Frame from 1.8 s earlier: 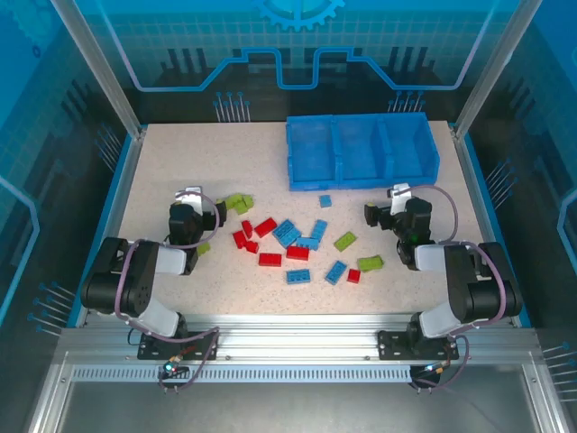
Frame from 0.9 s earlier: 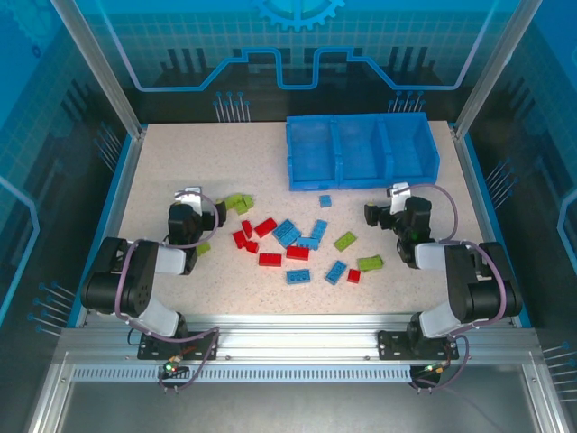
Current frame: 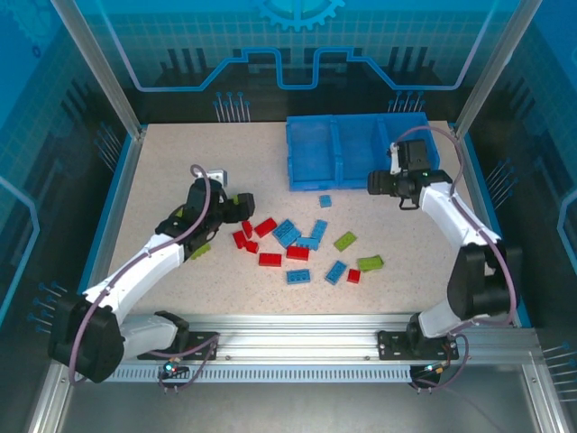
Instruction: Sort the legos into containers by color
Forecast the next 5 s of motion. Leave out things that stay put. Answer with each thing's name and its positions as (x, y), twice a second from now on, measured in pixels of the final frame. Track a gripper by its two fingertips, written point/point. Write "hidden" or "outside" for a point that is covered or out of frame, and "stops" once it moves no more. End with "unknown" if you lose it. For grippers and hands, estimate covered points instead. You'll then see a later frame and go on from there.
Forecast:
blue three-compartment bin: (362, 152) (362, 152) (350, 151) (331, 156) (325, 157) stops
robot's left gripper: (215, 201)/(247, 198) (211, 214)/(243, 211) (209, 217)/(240, 214) (209, 220)/(240, 216) (208, 222)/(239, 218) (215, 227)/(247, 224) (221, 228)/(252, 227) (221, 227)/(252, 227) (221, 227)/(252, 227) (222, 228)/(253, 228) (237, 244)/(268, 246)
robot's right gripper: (374, 183)/(400, 184) (379, 172)/(400, 173) (372, 173)/(378, 173) (348, 177)/(355, 177) (334, 189)/(357, 192) (324, 255)/(349, 259) (322, 272)/(345, 278) (320, 277)/(341, 282) (324, 275)/(334, 277) (340, 215)/(349, 216) (365, 166)/(373, 167)

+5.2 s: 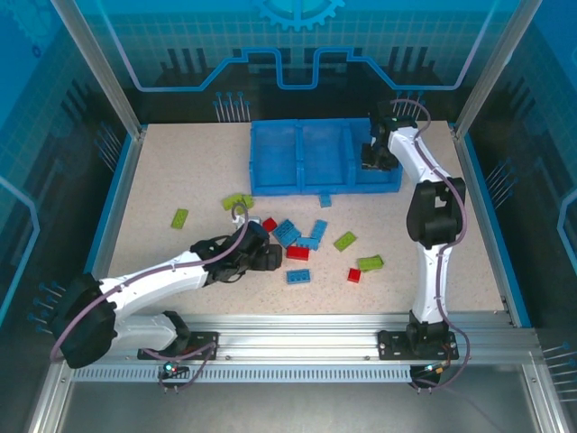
long blue lego brick: (298, 276) hidden hidden hidden hidden hidden hidden hidden hidden (362, 159) (362, 159)
robot's left gripper: (243, 252)/(274, 253) (270, 270)/(303, 272) (281, 276)/(313, 276) (285, 275)/(311, 275) (288, 274)/(308, 274) (300, 239)/(321, 238) (333, 175)/(353, 176) (356, 173)/(375, 175) (356, 161)/(384, 163) (331, 164)/(361, 162) (239, 187)/(268, 176)
robot's right gripper: (368, 168)/(377, 169) (361, 179)/(383, 181) (368, 186)/(392, 190) (379, 203)/(405, 207) (395, 193)/(420, 200) (390, 172)/(404, 175) (391, 183)/(396, 184) (384, 185)/(404, 189) (389, 193)/(410, 199) (348, 212)/(372, 212) (317, 209)/(339, 207)

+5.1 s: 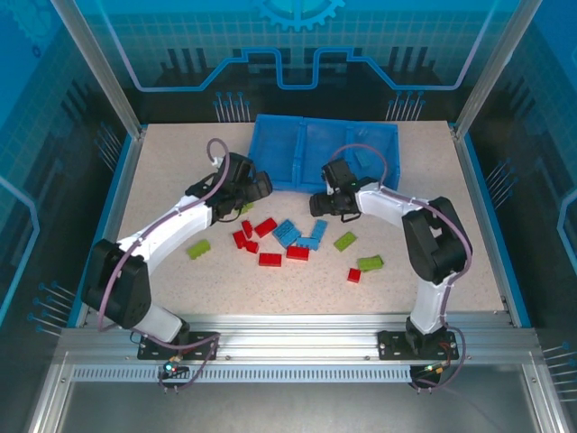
long green lego brick: (345, 241) (345, 241) (345, 241) (345, 241) (345, 241) (345, 241) (345, 241) (345, 241) (345, 239) (342, 232) (340, 224)
robot's left gripper: (233, 194)/(262, 183) (219, 208)/(249, 195) (215, 213)/(244, 200) (214, 217)/(243, 204) (220, 223)/(249, 212) (223, 228)/(253, 218) (216, 227)/(246, 215) (213, 225)/(243, 213) (211, 229)/(240, 217) stops
robot's right gripper: (316, 208)/(338, 206) (316, 205)/(335, 203) (322, 206)/(330, 204) (323, 201)/(332, 199) (366, 174)/(374, 175) (356, 180)/(378, 183) (349, 206)/(373, 209) (339, 226)/(362, 232) (337, 240)/(360, 246) (343, 241)/(356, 245) (335, 221)/(342, 223)

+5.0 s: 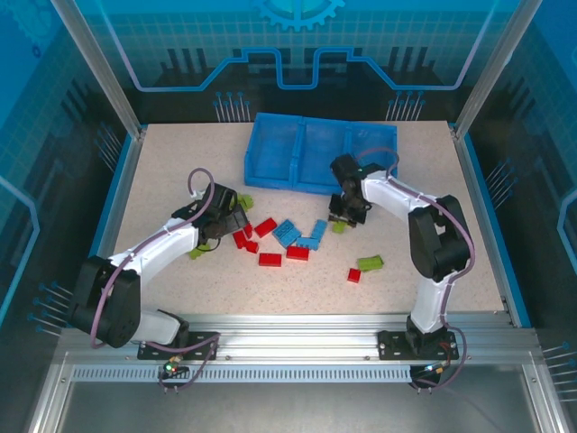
long green lego brick: (340, 224) (319, 173) (316, 173) (316, 173) hidden (316, 173) stops
long blue lego brick: (319, 230) (319, 230) (319, 230) (319, 230) (321, 231) (327, 223) (339, 205) (356, 187) (366, 176) stops
robot's left gripper: (207, 229)/(236, 217) (208, 229)/(237, 217) (208, 229)/(237, 217) (208, 230)/(237, 218) (207, 230)/(236, 218) (209, 230)/(239, 219) (229, 226)/(260, 223) (277, 223)/(305, 238) (303, 234)/(317, 254) (308, 240)/(316, 259) (315, 240)/(319, 254)
robot's right gripper: (335, 222)/(343, 224) (313, 159)/(321, 162) (308, 165)/(329, 170) (323, 213)/(345, 216) (313, 227)/(333, 230) (320, 228)/(328, 230) (359, 168)/(367, 171) (366, 163)/(378, 167) (362, 172)/(384, 179) (376, 180)/(399, 189) (382, 178)/(404, 185)

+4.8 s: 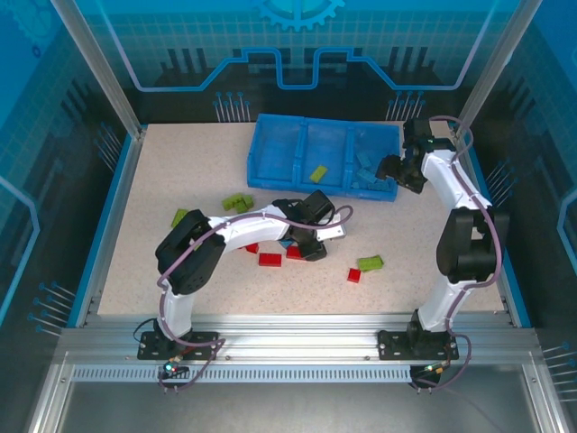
blue three-compartment bin: (325, 157) (325, 157) (324, 158) (323, 163) (321, 172) (319, 181) stops
long blue lego brick: (378, 185) (378, 185) (375, 188) (374, 195) (374, 204) (373, 213) (372, 216) hidden hidden hidden (362, 209)
long blue lego brick: (363, 160) (363, 160) (363, 162) (363, 167) (362, 175) (362, 183) (362, 186) hidden hidden hidden (362, 186)
small blue lego brick: (355, 185) (355, 185) (354, 187) (353, 193) (353, 202) (352, 211) hidden hidden hidden hidden (352, 215)
long green lego brick: (318, 173) (318, 173) (318, 174) (316, 179) (315, 188) (313, 197) hidden hidden hidden hidden (313, 199)
long blue lego brick: (366, 176) (366, 176) (366, 178) (366, 184) (365, 192) (365, 200) (364, 204) hidden hidden hidden (367, 199)
robot's left gripper: (314, 240)/(319, 254) (315, 238)/(320, 255) (314, 234)/(320, 253) (314, 232)/(319, 253) (314, 237)/(317, 255) (316, 245)/(317, 252) (334, 228)/(337, 235) (366, 206)/(371, 212) (359, 198)/(375, 209) (335, 188)/(364, 201) (269, 203)/(300, 207)
robot's right gripper: (383, 177)/(405, 186) (381, 182)/(400, 187) (388, 185)/(393, 186) (388, 199)/(392, 200) (389, 206)/(392, 206) (388, 216)/(391, 216) (387, 219)/(391, 220) (379, 218)/(400, 223) (385, 233)/(410, 242) (363, 250)/(392, 254) (357, 267)/(387, 267)

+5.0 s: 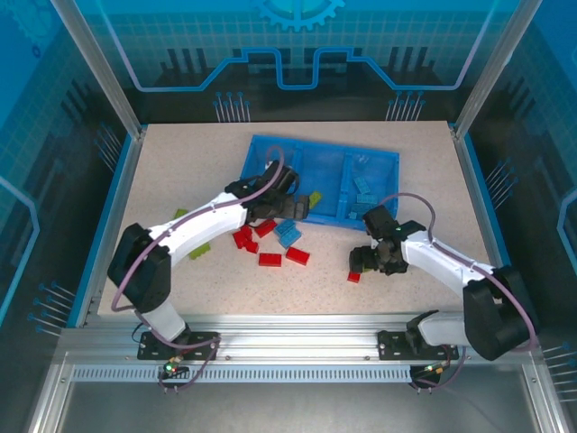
long green lego brick: (370, 263) (370, 263) hidden hidden hidden (316, 209) stops
robot's left gripper: (269, 202)/(301, 206) (254, 211)/(286, 214) (253, 212)/(285, 215) (251, 215)/(283, 218) (246, 223)/(279, 224) (246, 225)/(278, 226) (246, 225)/(278, 226) (239, 224)/(272, 225) (233, 229)/(266, 229) (224, 236)/(257, 235) (222, 242)/(254, 239)
robot's right gripper: (357, 267)/(387, 267) (358, 263)/(378, 261) (357, 255)/(377, 255) (333, 220)/(353, 221) (307, 189)/(331, 190) (326, 207)/(356, 205) (354, 270)/(380, 271) (345, 279)/(368, 279) (345, 272)/(354, 272) (295, 205)/(304, 205) (263, 181)/(281, 181)

